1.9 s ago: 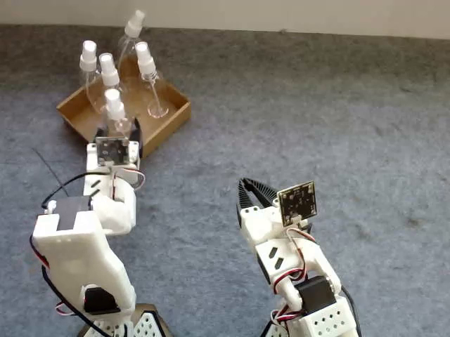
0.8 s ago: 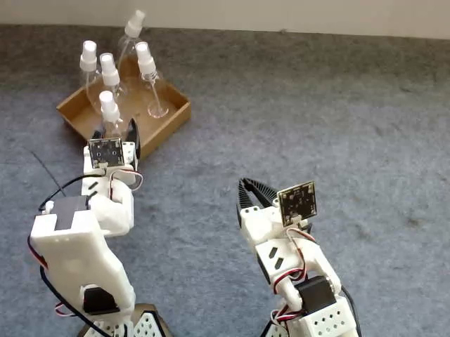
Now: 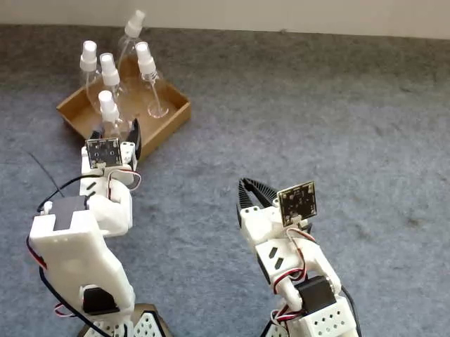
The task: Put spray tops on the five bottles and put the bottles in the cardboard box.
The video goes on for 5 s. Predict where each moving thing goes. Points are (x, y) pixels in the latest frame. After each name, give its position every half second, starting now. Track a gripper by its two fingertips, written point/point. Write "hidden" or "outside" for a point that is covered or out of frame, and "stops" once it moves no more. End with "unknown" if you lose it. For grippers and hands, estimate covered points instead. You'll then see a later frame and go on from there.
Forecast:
clear spray bottle with white top: (114, 121) (113, 127) (112, 130) (110, 128) (110, 131) stops
left gripper: (98, 126)/(136, 118) (97, 129)/(140, 121) (95, 128)/(145, 121) (91, 126)/(142, 118) (77, 126)/(132, 113) (77, 131)/(135, 119) (91, 139)/(151, 133) (96, 161)/(139, 157) (101, 183)/(127, 181) (98, 200)/(114, 199) (83, 210)/(100, 207)

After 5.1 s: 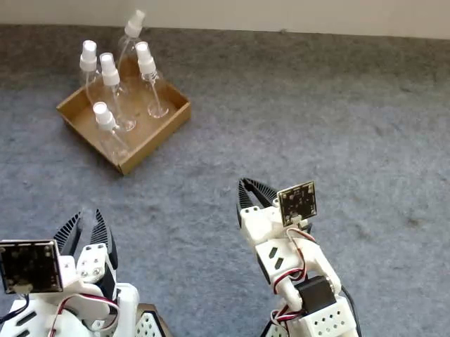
left gripper: (80, 212)/(97, 209) (79, 212)/(97, 209) (70, 214)/(88, 209) (94, 223)/(112, 221) (87, 224)/(104, 223) (90, 221)/(106, 220) (101, 214)/(115, 212) (119, 206)/(130, 204) (127, 211)/(136, 209) (127, 226)/(135, 225) (127, 234)/(134, 234)

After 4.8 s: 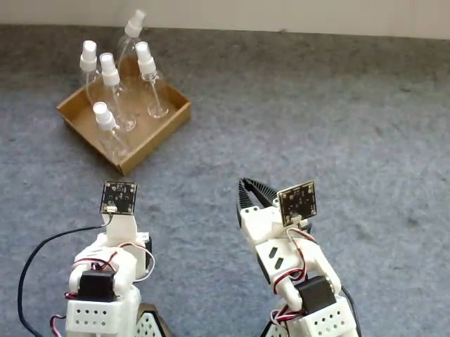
right gripper: (240, 180)/(245, 178) (240, 180)/(245, 178) (240, 180)/(245, 178) (242, 179)/(246, 178) (282, 165)/(286, 164) (299, 167)/(304, 165) (302, 185)/(306, 184) (297, 202)/(302, 201) (297, 210)/(302, 210) (298, 237)/(302, 236) (300, 237)/(305, 237)

